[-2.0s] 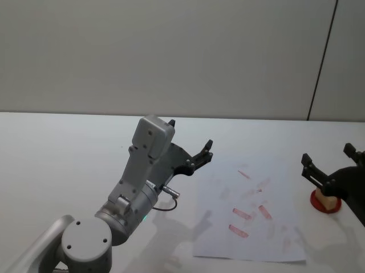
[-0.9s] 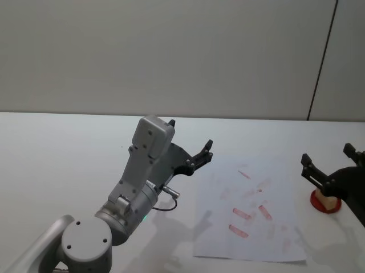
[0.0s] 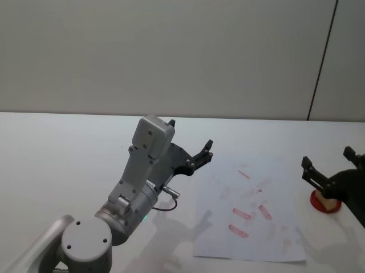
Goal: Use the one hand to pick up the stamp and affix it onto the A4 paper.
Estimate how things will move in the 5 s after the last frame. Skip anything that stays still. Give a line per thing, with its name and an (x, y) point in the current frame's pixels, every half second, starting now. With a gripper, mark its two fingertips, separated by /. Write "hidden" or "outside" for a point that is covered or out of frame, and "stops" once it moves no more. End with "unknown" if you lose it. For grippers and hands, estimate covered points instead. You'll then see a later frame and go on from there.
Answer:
robot's right gripper: (304, 161)/(344, 151) (313, 179)/(351, 169) (329, 191)/outside (333, 192)/outside (328, 192)/(363, 183) (319, 194)/(353, 184) (314, 198)/(347, 188) (312, 198)/(341, 190) (318, 196)/(333, 191) (322, 195)/(329, 193) (324, 191)/(332, 189)

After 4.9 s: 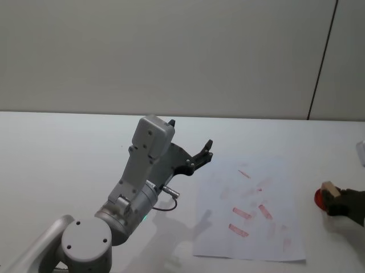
wooden block stamp: (330, 193) (334, 191) (336, 194) (336, 195) (335, 190) (326, 175) (305, 161) (281, 164) (267, 165) (263, 170) (259, 177)
robot's right gripper: (323, 193)/(330, 191) (328, 189)/(336, 187) (329, 193)/(337, 191) (329, 195)/(337, 194) (329, 193)/(336, 191) (321, 173)/(328, 170) (298, 160)/(305, 157) (271, 167)/(278, 163) (260, 165)/(266, 161) (257, 173)/(263, 169) (252, 176)/(258, 172)

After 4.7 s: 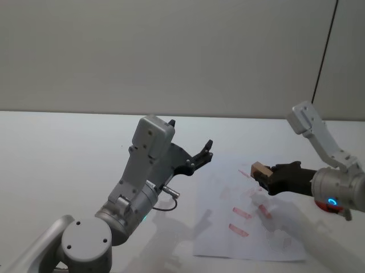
wooden block stamp: (262, 173) (257, 179) (252, 184) (248, 189) (247, 193) (246, 196) (245, 196) (246, 198) (247, 200) (247, 201) (247, 194)
robot's right gripper: (255, 175)/(261, 171) (250, 177)/(255, 173) (244, 183)/(250, 179) (242, 191)/(247, 187) (241, 197)/(246, 193) (241, 198)/(246, 194) (240, 199)/(245, 195) (241, 202)/(246, 197) (242, 206)/(247, 202) (243, 208)/(248, 204) (242, 200)/(247, 196)

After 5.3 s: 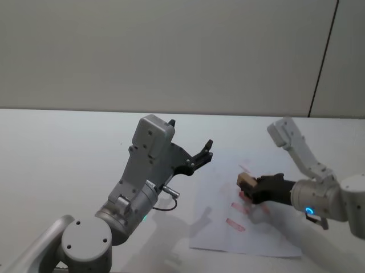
wooden block stamp: (247, 184) (258, 165) (280, 162) (303, 169) (321, 177) (329, 181) (331, 182) (333, 184) (333, 184) (333, 187) (333, 189)
robot's right gripper: (241, 187)/(247, 183) (249, 165)/(255, 161) (273, 161)/(279, 158) (302, 173)/(309, 171) (317, 180)/(325, 178) (326, 182)/(334, 181) (329, 185)/(336, 183) (328, 184)/(335, 183) (327, 184)/(335, 183) (327, 186)/(335, 185) (327, 190)/(335, 189)

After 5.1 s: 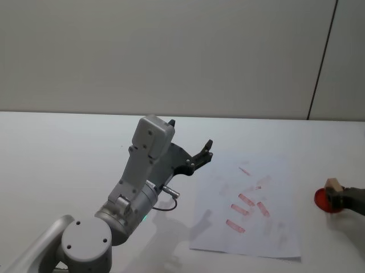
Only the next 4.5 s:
robot's right gripper: (327, 190)/(335, 189) (320, 191)/(340, 188) (314, 191)/(347, 186) (307, 176)/(339, 168) (291, 166)/(322, 153) (272, 168)/(300, 149) (264, 172)/(291, 149) (262, 173)/(288, 150) stops

